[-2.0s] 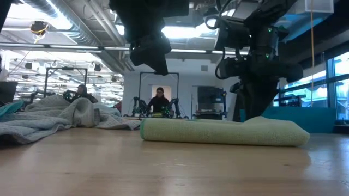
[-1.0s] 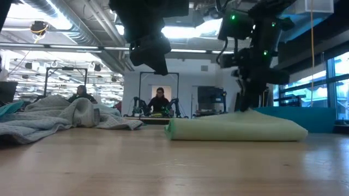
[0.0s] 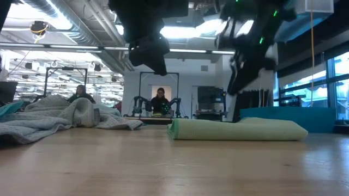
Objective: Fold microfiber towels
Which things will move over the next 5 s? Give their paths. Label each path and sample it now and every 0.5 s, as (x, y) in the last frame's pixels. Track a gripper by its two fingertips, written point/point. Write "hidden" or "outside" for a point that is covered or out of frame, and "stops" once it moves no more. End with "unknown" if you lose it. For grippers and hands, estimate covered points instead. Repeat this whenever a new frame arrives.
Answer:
light green towel: (238, 130) (238, 130) (238, 130) (237, 130) (235, 129) (233, 128) (227, 108) (231, 89) (247, 72) (231, 81) (233, 94)
robot's left gripper: (161, 65)/(164, 74) (153, 62)/(155, 72) (211, 62)/(215, 67) (211, 110)/(212, 120) (207, 130)/(206, 142) (198, 136)/(198, 139) (195, 102)/(195, 102) (210, 51)/(210, 51) (226, 40)/(226, 40) (218, 51)/(218, 51) (219, 63)/(219, 63)
robot's right gripper: (231, 96)/(229, 93) (256, 89)/(242, 81) (289, 128)/(272, 114) (294, 139)/(279, 124) (290, 143)/(279, 130) (286, 138)/(285, 136) (281, 119)/(281, 118) (276, 62)/(275, 62) (277, 47)/(277, 47) (247, 52)/(247, 52) (251, 81)/(252, 81)

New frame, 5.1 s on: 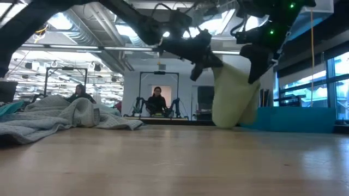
light green towel: (234, 97) (252, 93) (261, 91) (262, 98) (270, 105) (271, 103) (271, 102) (275, 101) (280, 100) (284, 102) (294, 105)
robot's left gripper: (223, 65)/(223, 65) (240, 60)/(240, 60) (244, 60)/(244, 60) (245, 55)/(245, 57) (216, 57)/(217, 60) (198, 38)/(199, 39) (189, 42)/(190, 43) (183, 44)/(184, 45) (184, 41)/(185, 42) stops
robot's right gripper: (251, 82)/(251, 82) (272, 83)/(272, 83) (289, 82)/(289, 81) (298, 88)/(299, 87) (303, 92)/(304, 92) (297, 91)/(297, 91) (295, 94)/(296, 94) (298, 92)/(299, 92) (303, 93)/(304, 92) (309, 90)/(311, 90) (304, 94)/(310, 91)

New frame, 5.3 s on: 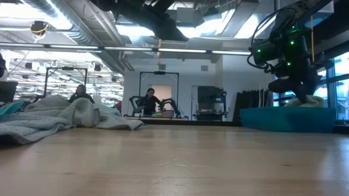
light green towel: (300, 107) (298, 111) (299, 114) (299, 114) (298, 114) (296, 113) (293, 112) (291, 112) stops
teal plastic bin: (288, 119) (288, 119) (288, 119) (288, 119) (287, 119) (284, 119) (281, 119) (278, 119) stops
robot's left gripper: (187, 40)/(188, 41) (187, 40)/(188, 41) (186, 41)/(187, 42) (184, 43)/(185, 45) (182, 47)/(183, 48) (181, 47)/(182, 49) (180, 49)/(181, 50) (179, 49)/(180, 51) (179, 50)/(180, 51) (158, 56)/(158, 58) (137, 75)/(136, 76)
robot's right gripper: (305, 102)/(311, 99) (296, 107)/(300, 106) (298, 118)/(305, 115) (282, 102)/(294, 96) (273, 103)/(279, 99) (287, 118)/(288, 117) (285, 129)/(285, 129) (274, 127)/(274, 127) (267, 105)/(268, 104) (237, 55)/(238, 57) (231, 53)/(230, 55)

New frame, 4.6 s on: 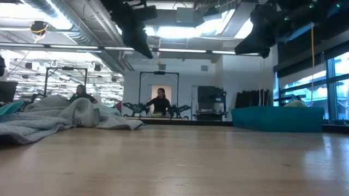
gray waffle towel: (85, 113) (85, 113) (85, 113) (86, 113) (94, 111) (120, 102) (155, 90) (166, 83) (169, 80) (170, 79) (167, 81)
robot's left gripper: (151, 57)/(152, 59) (136, 84)/(133, 85) (128, 111)/(120, 115) (126, 124)/(118, 130) (129, 121)/(129, 121) (154, 52)/(154, 52) outside outside outside outside outside
robot's right gripper: (235, 50)/(235, 52) (230, 55)/(229, 56) (232, 60)/(230, 61) (233, 62)/(231, 63) (233, 62)/(231, 63) (230, 59)/(228, 60) (196, 33)/(192, 39) (178, 34)/(174, 44) (164, 75)/(164, 82) (179, 112)/(178, 112) (183, 87)/(183, 87)

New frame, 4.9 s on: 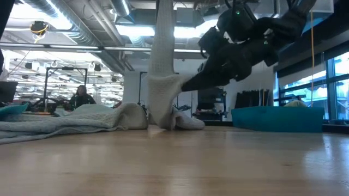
gray waffle towel: (166, 81) (169, 80) (173, 73) (180, 65) (188, 62) (194, 60) (188, 75) (183, 90) (180, 83) (187, 58) (185, 48)
robot's left gripper: outside outside outside outside outside outside outside (128, 15)/(128, 15) (116, 36)/(116, 36) outside outside
robot's right gripper: (181, 88)/(181, 88) (189, 92)/(188, 93) (196, 77)/(196, 77) (220, 15)/(220, 15) (233, 6)/(233, 6) outside outside (239, 42)/(239, 42) (224, 37)/(224, 37) outside outside

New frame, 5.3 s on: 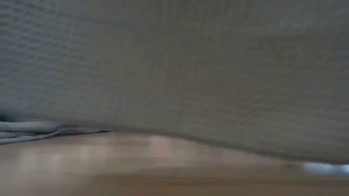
gray waffle towel: (180, 49) (174, 98) (173, 106) (177, 107) (179, 114) (177, 130) (177, 139) (178, 139) stops
robot's left gripper: outside outside (102, 38)/(102, 38) (102, 57)/(102, 57) (68, 61)/(68, 61) (47, 117)/(47, 117) (48, 92)/(39, 98) (122, 61)/(124, 66) (157, 78)/(159, 82) (183, 76)/(187, 76) (228, 77)/(232, 74)
robot's right gripper: outside outside (253, 52)/(253, 52) (267, 74)/(267, 74) (311, 73)/(311, 73) (331, 107)/(326, 108) outside/(326, 102) (250, 91)/(242, 91) (303, 133)/(283, 134) outside/(323, 121) (318, 118)/(293, 117)

